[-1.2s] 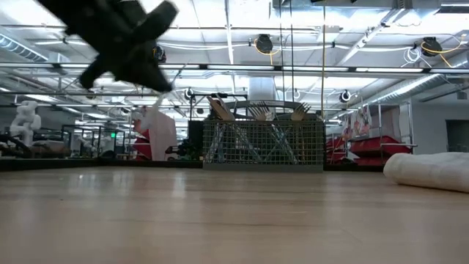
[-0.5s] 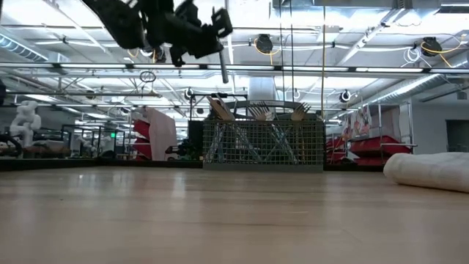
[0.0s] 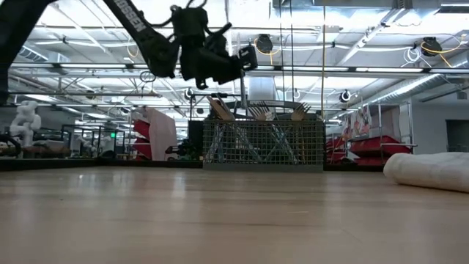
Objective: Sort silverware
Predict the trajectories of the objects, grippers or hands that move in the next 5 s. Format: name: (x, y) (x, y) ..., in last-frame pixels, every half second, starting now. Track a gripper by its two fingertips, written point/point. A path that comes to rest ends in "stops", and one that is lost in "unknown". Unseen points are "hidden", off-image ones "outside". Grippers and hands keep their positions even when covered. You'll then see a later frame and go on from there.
silver table knife: (241, 70) (246, 105) (247, 128) (236, 131) stops
robot's left gripper: (243, 73)/(244, 72) (245, 93)/(249, 92) (250, 88)/(256, 88) (241, 19)/(245, 15) outside (146, 27)/(144, 20) (135, 55)/(133, 48) (132, 82)/(130, 77) (132, 88)/(131, 83) stops
robot's right gripper: outside outside outside outside outside outside/(376, 16) (369, 36)/(360, 54) (369, 62)/(360, 75) stops

